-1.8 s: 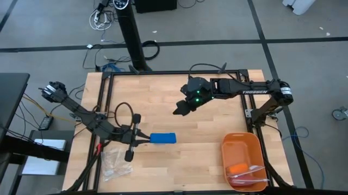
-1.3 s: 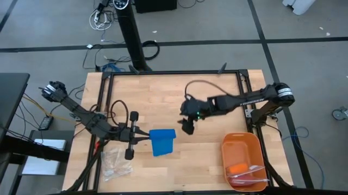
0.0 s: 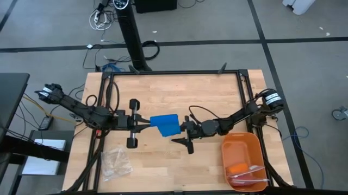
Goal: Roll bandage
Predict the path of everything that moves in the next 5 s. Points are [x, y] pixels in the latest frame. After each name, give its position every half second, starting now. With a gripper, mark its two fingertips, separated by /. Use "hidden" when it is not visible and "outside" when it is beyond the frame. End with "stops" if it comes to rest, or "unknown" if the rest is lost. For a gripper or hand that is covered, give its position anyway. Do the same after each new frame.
blue bandage: [166, 124] [165, 118] [162, 114] [163, 113] [163, 106] [167, 107] [164, 115] [164, 127] [164, 127] [164, 123] [165, 119]
robot's left gripper: [155, 123]/[155, 123] [150, 107]/[150, 108] [144, 90]/[145, 91] [147, 96]/[147, 97] [151, 110]/[151, 111] [156, 129]/[156, 130] [155, 132]/[155, 133] [155, 132]/[155, 133] [155, 129]/[155, 130] [155, 126]/[155, 126] [156, 120]/[156, 121]
robot's right gripper: [171, 140]/[171, 132] [171, 143]/[171, 143] [171, 150]/[171, 150] [168, 138]/[168, 138] [169, 105]/[169, 105] [167, 82]/[167, 82] [160, 98]/[161, 98] [162, 106]/[163, 100] [178, 103]/[180, 93] [177, 128]/[176, 119] [168, 130]/[167, 121]

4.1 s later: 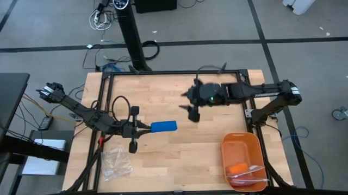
blue bandage: [164, 126] [164, 122] [165, 118] [166, 115] [165, 116] [164, 118] [164, 125] [164, 129] [163, 127] [162, 124] [162, 121]
robot's left gripper: [155, 129]/[155, 129] [155, 125]/[155, 126] [156, 119]/[156, 120] [156, 108]/[156, 108] [157, 111]/[157, 112] [160, 122]/[160, 122] [157, 130]/[157, 131] [156, 133]/[156, 133] [149, 130]/[149, 131] [150, 124]/[150, 125] [152, 124]/[152, 125]
robot's right gripper: [179, 108]/[181, 98] [175, 128]/[175, 118] [167, 129]/[167, 123] [171, 139]/[171, 139] [172, 134]/[172, 134] [164, 115]/[164, 115] [163, 113]/[164, 110] [167, 119]/[169, 111] [179, 126]/[179, 117] [171, 126]/[172, 116] [170, 122]/[170, 114]

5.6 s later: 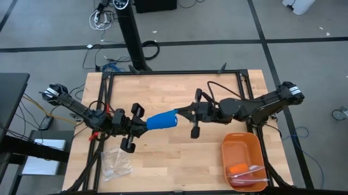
blue bandage: [162, 121] [162, 120] [167, 120] [168, 120] [168, 120] [168, 120] [169, 120] [169, 119] [169, 119] stops
robot's left gripper: [152, 125]/[152, 126] [152, 123]/[152, 123] [159, 123]/[159, 124] stops
robot's right gripper: [174, 111]/[174, 111] [177, 122]/[177, 122] [177, 123]/[177, 123] [178, 130]/[178, 124] [182, 138]/[181, 130] stops

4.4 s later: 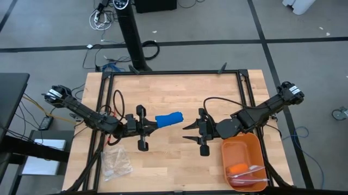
blue bandage: [169, 119] [171, 119] [174, 119] [174, 121] [172, 127] [172, 129] [173, 131] [174, 134] stops
robot's left gripper: [162, 124]/[162, 124] [162, 124]/[162, 124] [164, 122]/[164, 122] [168, 123]/[168, 124] [165, 133]/[165, 133] [166, 130]/[165, 130] [169, 134]/[169, 134] stops
robot's right gripper: [183, 137]/[183, 130] [183, 137]/[183, 130] [186, 130]/[187, 122] [187, 130]/[188, 122] [181, 124]/[182, 121] [178, 130]/[177, 123] [180, 130]/[180, 123] [176, 132]/[176, 126] [175, 135]/[174, 131] [174, 132]/[173, 128] [176, 132]/[175, 127]

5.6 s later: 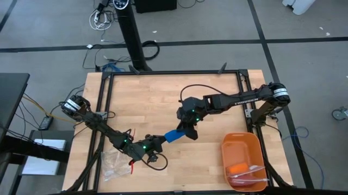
robot's right gripper: [177, 132]/[177, 130] [177, 127]/[177, 127] [177, 127]/[177, 127] [177, 130]/[178, 126] [177, 126]/[178, 119] [176, 130]/[176, 124] [179, 133]/[178, 127] [179, 129]/[179, 129] [177, 133]/[177, 130] [177, 135]/[177, 132] [176, 130]/[176, 129]

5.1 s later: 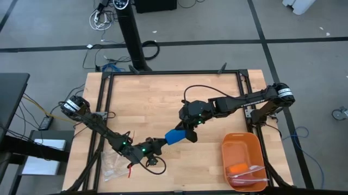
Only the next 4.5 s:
robot's right gripper: [176, 129]/[176, 129] [177, 132]/[177, 130] [177, 132]/[177, 126] [182, 128]/[181, 118] [181, 140]/[180, 129] [178, 139]/[177, 129] [177, 139]/[175, 127] [178, 140]/[177, 132] [179, 143]/[178, 132] [185, 145]/[185, 130]

